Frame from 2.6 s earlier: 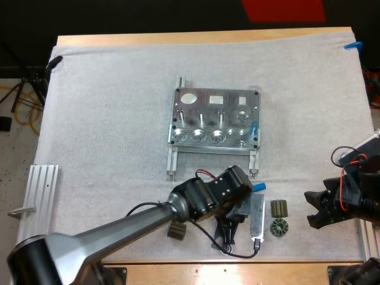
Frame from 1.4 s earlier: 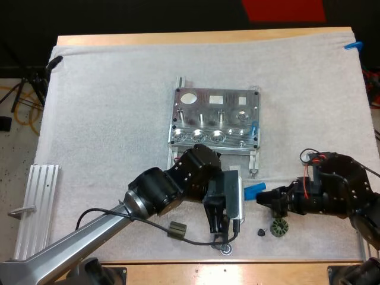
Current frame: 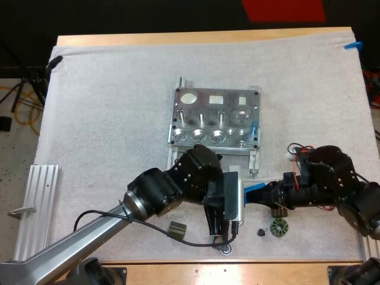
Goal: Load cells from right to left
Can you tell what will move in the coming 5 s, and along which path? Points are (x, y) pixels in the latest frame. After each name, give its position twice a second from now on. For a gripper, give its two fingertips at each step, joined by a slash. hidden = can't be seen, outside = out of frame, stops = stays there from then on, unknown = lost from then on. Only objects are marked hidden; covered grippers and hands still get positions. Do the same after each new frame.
blue cylindrical battery cell: (244, 199) (256, 197) (271, 184) (278, 173) hidden hidden hidden hidden hidden hidden hidden
robot's left gripper: (249, 194)/(251, 204) (239, 189)/(243, 214) (217, 180)/(225, 207) (196, 186)/(206, 212) (180, 180)/(196, 202) (161, 168)/(184, 180) (167, 165)/(189, 179) (172, 164)/(194, 179) stops
robot's right gripper: (248, 197)/(253, 194) (250, 196)/(254, 191) (272, 186)/(278, 179) (267, 160)/(272, 152) (261, 140)/(266, 132) (259, 139)/(264, 131) (249, 126)/(253, 118) (245, 124)/(248, 116) (241, 123)/(244, 115) (238, 126)/(241, 119) (237, 126)/(239, 118)

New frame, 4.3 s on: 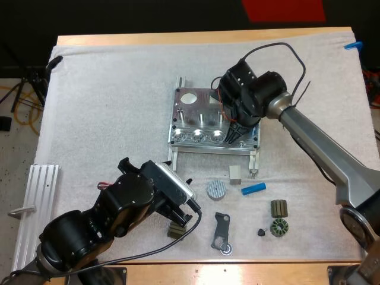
robot's right gripper: (239, 124)/(241, 116) (237, 126)/(240, 119) (238, 127)/(240, 119) (238, 128)/(241, 121) (238, 128)/(241, 120) (234, 128)/(241, 111) (241, 118)/(247, 101) (245, 109)/(253, 92) (250, 113)/(258, 96) (250, 118)/(258, 102) (247, 120)/(255, 104)

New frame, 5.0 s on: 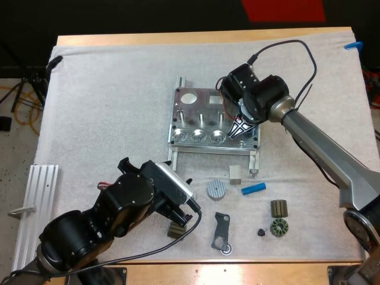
robot's right gripper: (247, 120)/(255, 104) (244, 122)/(252, 105) (241, 123)/(249, 106) (241, 122)/(249, 106) (246, 114)/(255, 97) (258, 117)/(268, 101) (255, 122)/(265, 106) (254, 125)/(263, 110) (254, 132)/(263, 117) (255, 118)/(265, 101) (268, 122)/(281, 106)

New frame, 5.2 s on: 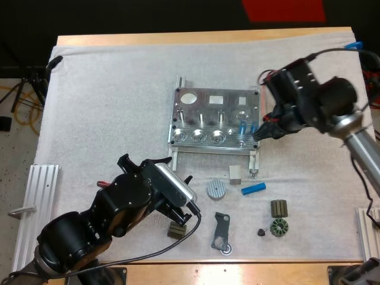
robot's left gripper: (173, 161)/(195, 177) (187, 163)/(204, 185) (197, 170)/(210, 195) (220, 174)/(228, 199) (240, 172)/(245, 195) (253, 174)/(257, 197) (255, 178)/(258, 199) (256, 180)/(258, 200) (255, 177)/(258, 197) (259, 178)/(262, 198) (260, 180)/(263, 200)
robot's right gripper: (270, 126)/(284, 111) (281, 135)/(296, 120) (287, 171)/(301, 156) (284, 186)/(297, 172) (284, 186)/(297, 172) (282, 187)/(295, 173) (281, 185)/(294, 172) (280, 203)/(293, 191) stops

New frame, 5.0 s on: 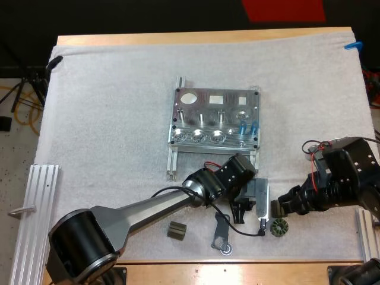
blue cylindrical battery cell: hidden hidden hidden (254, 189) hidden hidden hidden hidden (241, 177) (242, 182) (242, 183)
robot's left gripper: (260, 180)/(263, 200) (247, 181)/(251, 200) (227, 181)/(231, 200) (242, 176)/(246, 197) (256, 181)/(259, 201) (257, 183)/(260, 203) (258, 190)/(259, 198) (257, 184)/(259, 192) (240, 174)/(243, 182) (238, 176)/(240, 185) (237, 177)/(239, 186)
robot's right gripper: (281, 202)/(294, 190) (281, 202)/(294, 190) (281, 202)/(294, 190) (281, 202)/(294, 190) (280, 201)/(293, 189) (280, 201)/(293, 188) (280, 201)/(293, 188) (281, 201)/(294, 188) (285, 203)/(298, 190) (276, 202)/(287, 189) (257, 195)/(270, 185)

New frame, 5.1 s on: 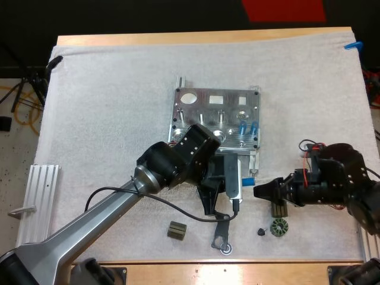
blue cylindrical battery cell: (242, 183) hidden hidden hidden hidden (259, 178) (280, 165) hidden hidden hidden hidden
robot's left gripper: (237, 177)/(239, 186) (238, 177)/(240, 186) (240, 177)/(242, 186) (241, 178)/(242, 187) (243, 173)/(246, 185) (227, 169)/(232, 192) (194, 157)/(209, 177) (171, 164)/(188, 182) (150, 174)/(168, 191) (155, 171)/(175, 182) (157, 163)/(178, 173)
robot's right gripper: (256, 194)/(269, 185) (247, 185)/(261, 178) (243, 183)/(254, 177) (243, 180)/(248, 177) (245, 182)/(249, 179) (258, 183)/(263, 177) (279, 162)/(284, 155) (275, 167)/(279, 158) (261, 155)/(265, 146) (257, 149)/(260, 140) (244, 135)/(247, 126)

